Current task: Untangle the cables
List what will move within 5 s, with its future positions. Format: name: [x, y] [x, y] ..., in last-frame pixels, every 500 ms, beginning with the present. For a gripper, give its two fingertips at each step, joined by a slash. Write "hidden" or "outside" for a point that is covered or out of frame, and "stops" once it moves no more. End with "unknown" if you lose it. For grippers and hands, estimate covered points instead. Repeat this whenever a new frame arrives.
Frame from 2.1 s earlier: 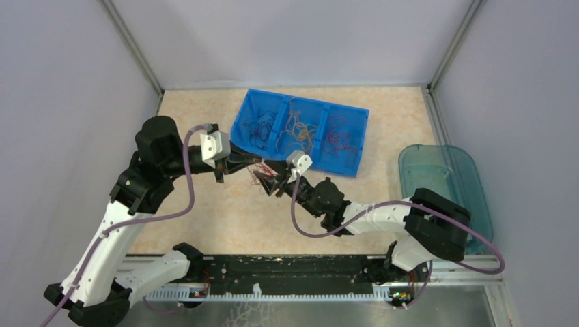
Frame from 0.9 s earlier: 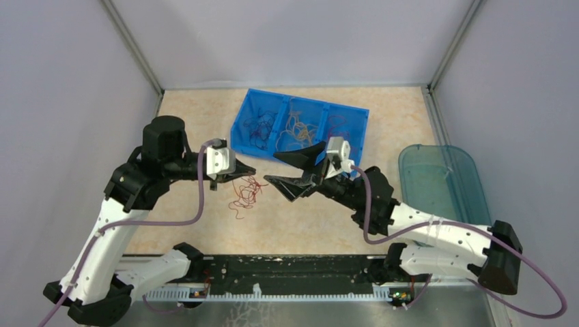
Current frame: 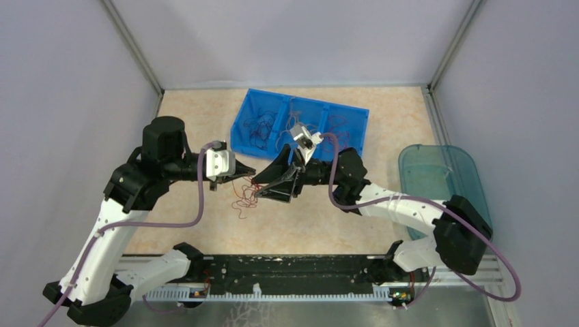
long red cable: [246, 193] [245, 200] [241, 201] [252, 199] [258, 190] [251, 170] [235, 130] [203, 38] [216, 63] [258, 145] [266, 181]
short red cable: [245, 200] [247, 207] [238, 212] [257, 221] [268, 225] [265, 223] [263, 221] [270, 227] [272, 239] stops
robot's left gripper: [256, 173]/[256, 173] [256, 172]/[256, 172] [258, 163]/[258, 163] [259, 145]/[259, 145] [255, 126]/[255, 126] [238, 86]/[238, 86] [209, 39]/[209, 39] outside [197, 37]/[197, 37] [252, 112]/[252, 112] [264, 135]/[264, 135]
robot's right gripper: [254, 192]/[251, 180] [249, 190]/[246, 185] [242, 198]/[240, 194] [237, 211]/[236, 209] [242, 212]/[242, 211] [247, 214]/[247, 212] [250, 214]/[251, 212] [254, 216]/[256, 214] [256, 208]/[261, 198] [273, 183]/[284, 164] [268, 171]/[277, 153]

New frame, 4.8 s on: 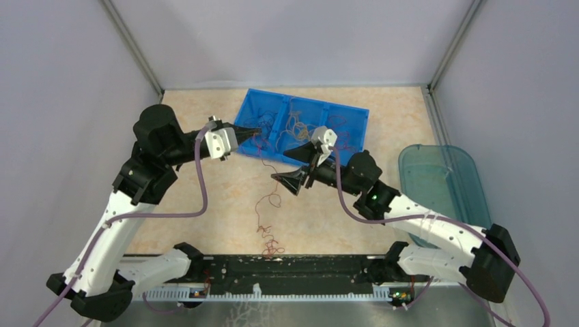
long red cable: [268, 185] [264, 176] [266, 178] [265, 180] [280, 148] [307, 138] [325, 140] [337, 141] stops
robot's left gripper: [262, 131]/[262, 131] [265, 138]/[265, 138] [265, 140]/[265, 140] [265, 140]/[265, 140] [262, 137]/[265, 169] [258, 154]/[258, 187] [256, 153]/[257, 187] [248, 145]/[255, 175] [220, 131]/[237, 151] [214, 135]/[232, 153] [213, 137]/[231, 156]
robot's right gripper: [272, 173]/[283, 152] [273, 167]/[283, 150] [281, 174]/[288, 154] [274, 179]/[274, 173] [290, 142]/[290, 142] [335, 111]/[335, 111] [344, 121]/[344, 121] [337, 122]/[347, 120] [274, 194]/[281, 174] [266, 243]/[266, 225] [264, 227]/[264, 227]

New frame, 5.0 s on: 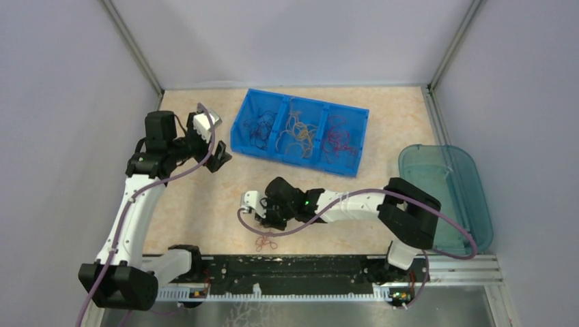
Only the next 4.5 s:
short red cable: [265, 238] [288, 181] [327, 144] [337, 144] stops
robot's left gripper: [213, 137]/[231, 156] [214, 141]/[232, 159] [215, 145]/[233, 162] [211, 144]/[230, 159] [208, 157]/[229, 166] [208, 158]/[229, 164] [205, 160]/[227, 165] [205, 153]/[228, 158] stops
robot's right gripper: [264, 225]/[264, 224] [286, 163]/[286, 163] [339, 127]/[340, 127] [335, 120]/[359, 115] [362, 144]/[389, 148] [386, 148]/[412, 158] [389, 159]/[415, 169] [382, 154]/[409, 160] stops

